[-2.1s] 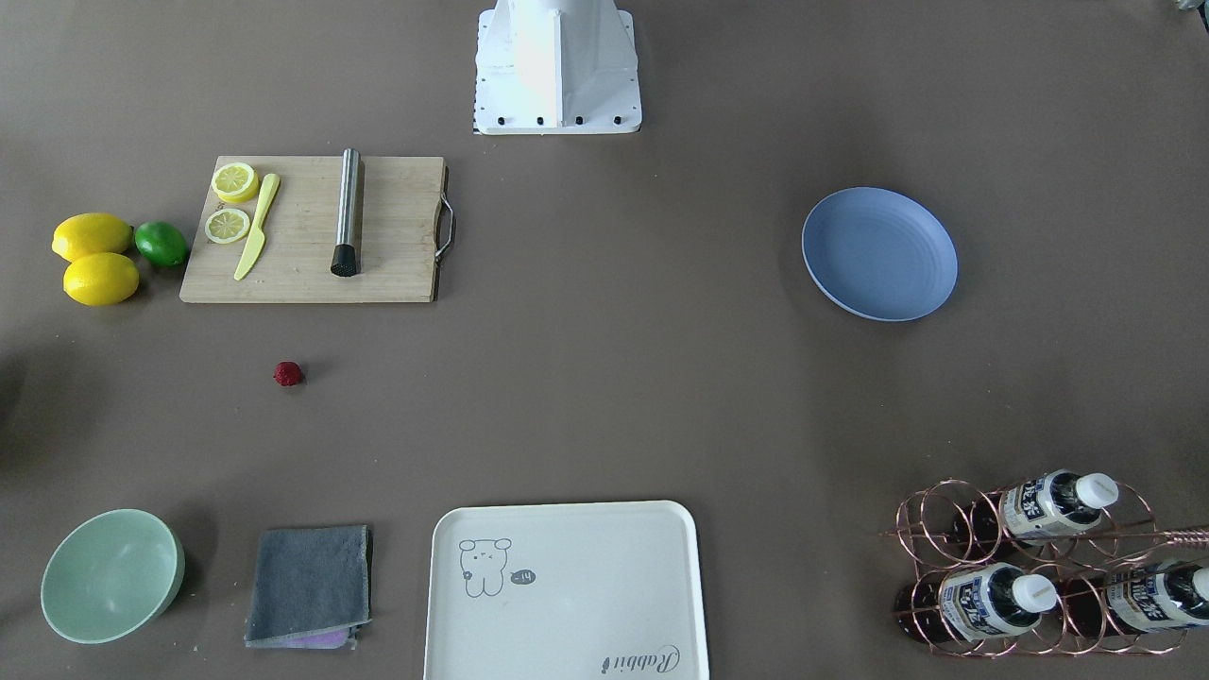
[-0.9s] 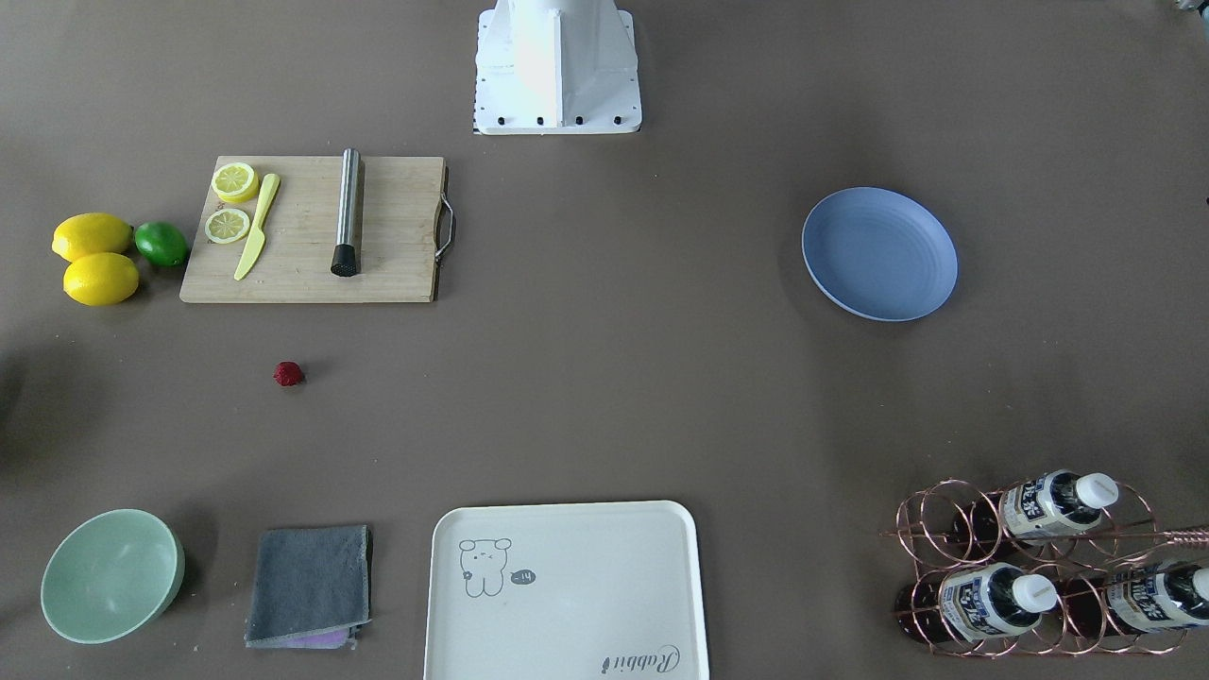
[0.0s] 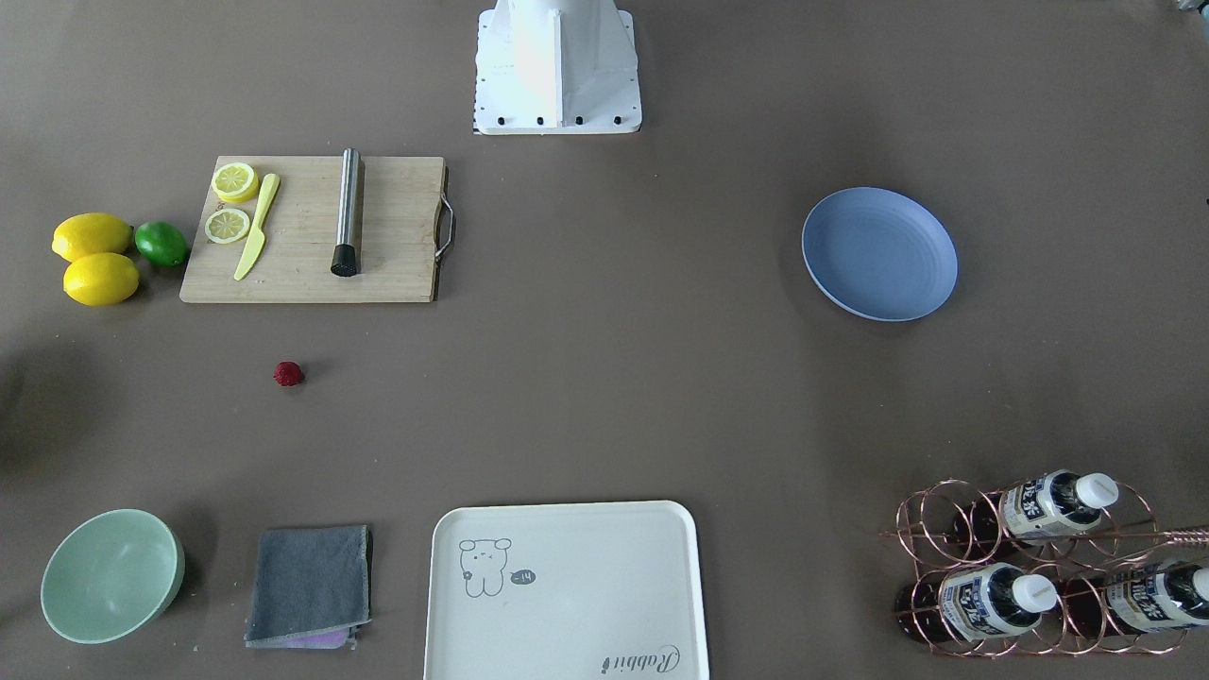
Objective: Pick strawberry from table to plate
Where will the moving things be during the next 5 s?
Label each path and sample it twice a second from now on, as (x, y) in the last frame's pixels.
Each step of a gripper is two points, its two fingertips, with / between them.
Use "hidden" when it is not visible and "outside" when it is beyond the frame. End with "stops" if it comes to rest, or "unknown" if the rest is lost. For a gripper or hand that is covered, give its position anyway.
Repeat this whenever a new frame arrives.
blue plate: (878, 253) (878, 253) (878, 253) (878, 253) (878, 253) (814, 267) (723, 286) (633, 293) (563, 284) (553, 280) (552, 282)
robot's left gripper: outside outside/(1196, 211) (1119, 262)/(1061, 253) (1009, 278)/(960, 265) (962, 280)/(923, 268) (928, 271)/(926, 271) (835, 283)/(833, 283) (691, 278)/(689, 278) (637, 268)/(635, 269) (626, 264)/(624, 265) (626, 265)/(624, 265)
robot's right gripper: outside outside outside outside outside outside (9, 286)/outside (161, 326)/(86, 340) (277, 366)/(212, 378) (307, 367)/(249, 378) (306, 370)/(262, 378)

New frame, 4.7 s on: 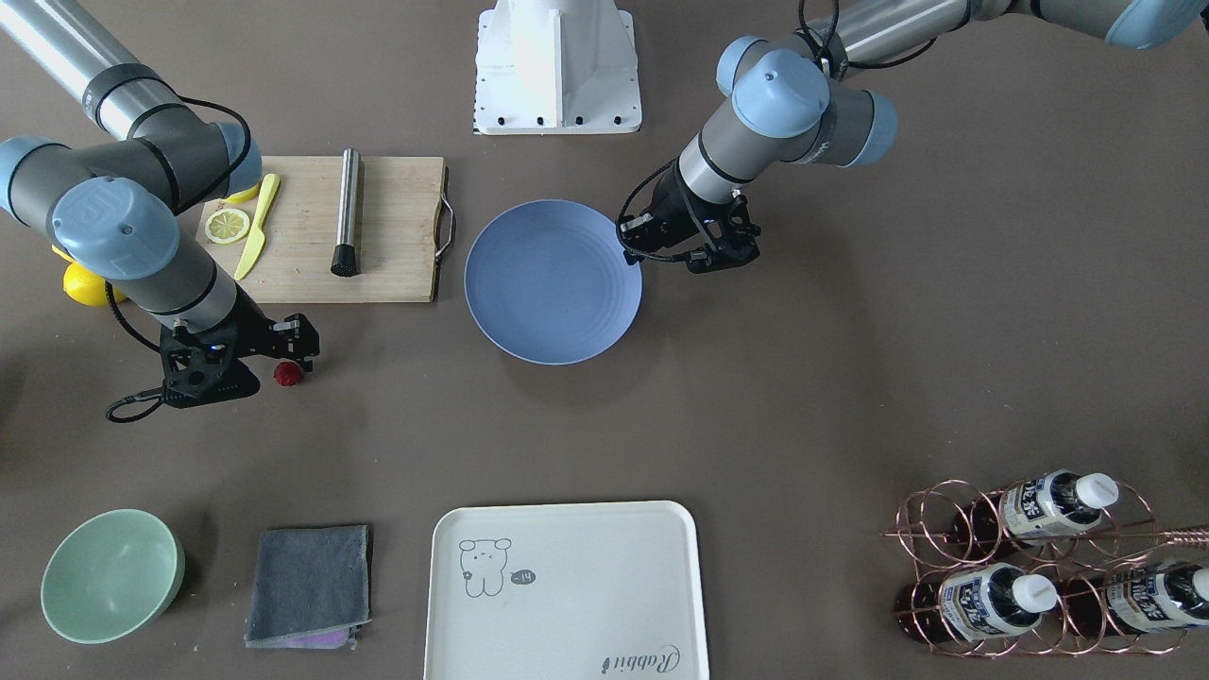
red strawberry: (287, 374) (287, 374) (304, 376) (341, 373) (414, 341) (488, 308) (541, 285) stops
robot's left gripper: (626, 265)/(624, 265) (626, 268)/(624, 268) (624, 270)/(622, 271) (631, 273)/(618, 274) (669, 282)/(622, 288) (732, 303)/(676, 306) (753, 309)/(696, 312) (755, 308)/(699, 311) (765, 307)/(706, 307) (871, 293)/(806, 286) (1054, 283)/(987, 270)
robot's right gripper: (309, 369)/(255, 378) (299, 373)/(274, 377) (306, 380)/(283, 384) (360, 371)/(337, 375) (464, 325)/(442, 329) (534, 291)/(513, 295) (552, 283)/(532, 286) (558, 281)/(530, 285) (550, 290)/(485, 300) (385, 339)/(313, 356) (132, 348)/(52, 371)

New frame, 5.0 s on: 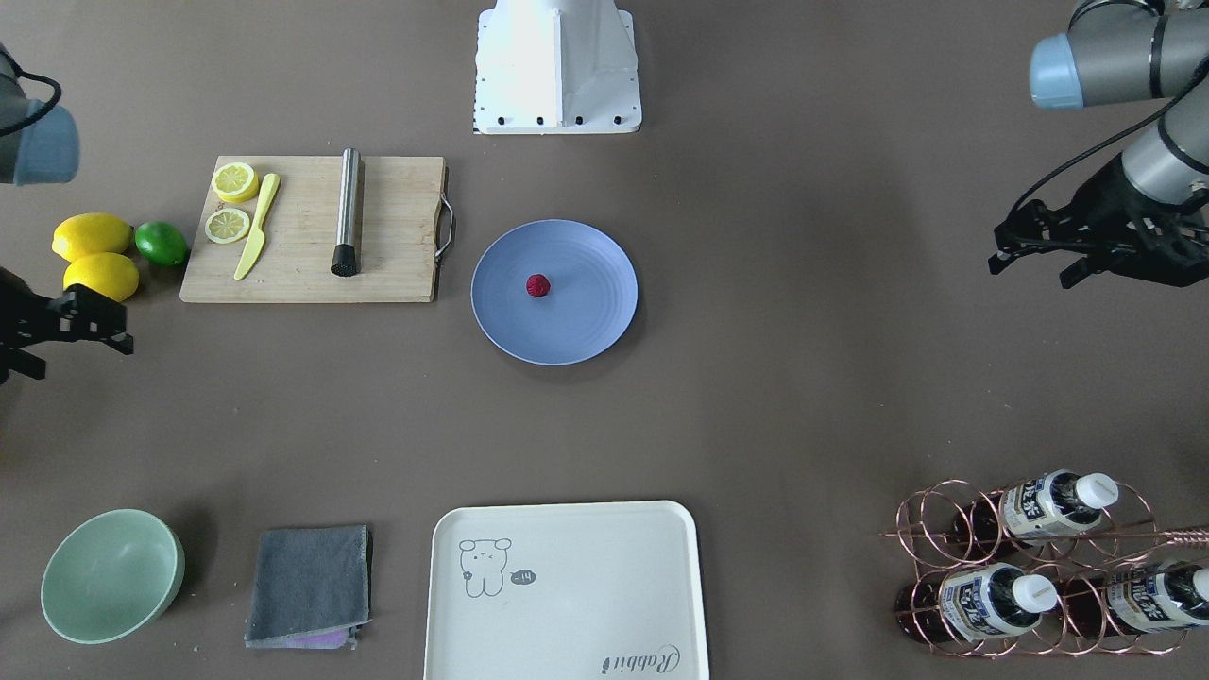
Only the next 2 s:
robot's left gripper: (1054, 283)/(987, 270) (1162, 259)/(1097, 247) outside/(1146, 238) outside/(1153, 241) outside/(1162, 236)
robot's right gripper: (132, 348)/(52, 371) outside outside stops

